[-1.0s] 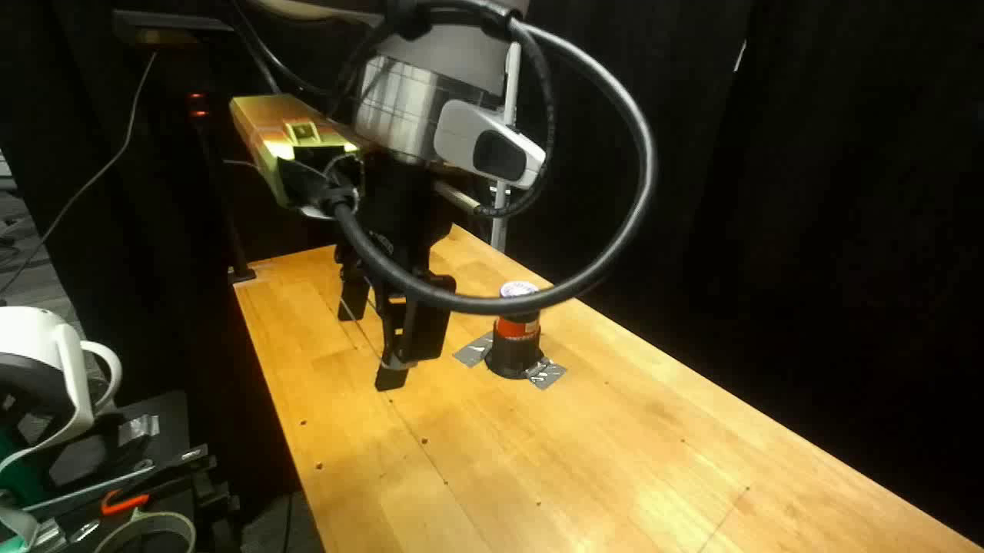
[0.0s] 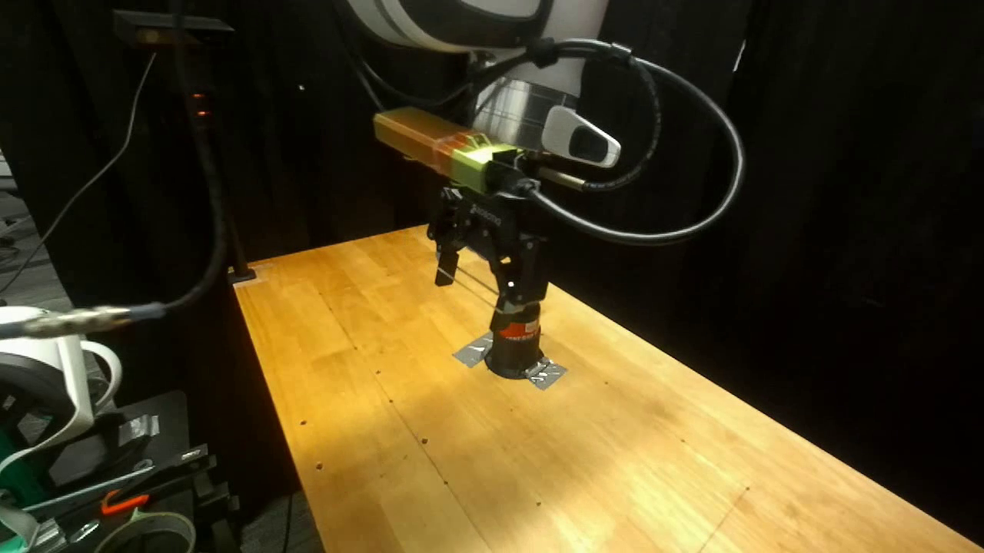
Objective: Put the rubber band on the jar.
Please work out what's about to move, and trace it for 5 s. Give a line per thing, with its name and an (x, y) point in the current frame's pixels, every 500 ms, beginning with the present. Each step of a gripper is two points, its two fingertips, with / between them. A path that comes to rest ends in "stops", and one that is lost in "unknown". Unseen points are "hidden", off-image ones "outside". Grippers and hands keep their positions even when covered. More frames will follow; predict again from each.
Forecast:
thin tan rubber band: (477, 287) (502, 281) (527, 275) (523, 289) (520, 301) (523, 304) (526, 306) (517, 311) stops
gripper: (498, 331)/(445, 289) (537, 305)/(489, 275) (547, 301)/(505, 273) (544, 312)/(505, 284) (536, 330)/(496, 304) (547, 331)/(505, 310) (546, 329)/(507, 310) (535, 332)/(500, 311) (505, 350)/(473, 326) (497, 368)/(471, 349) (519, 340)/(512, 337)

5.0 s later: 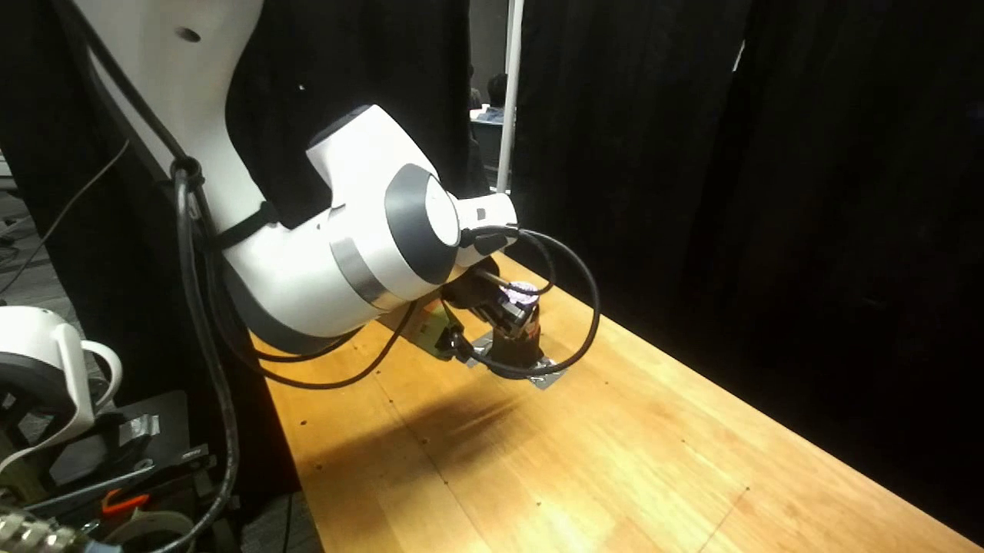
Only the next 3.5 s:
thin tan rubber band: (517, 313) (507, 323) (501, 329) (505, 321) (509, 313) (513, 308) stops
gripper: (519, 340)/(512, 337) (490, 342)/(484, 339) (485, 346)/(480, 345) (506, 306)/(502, 305) (498, 299)/(495, 298) (497, 308)/(486, 304) (527, 251)/(505, 249) (543, 235)/(508, 236)

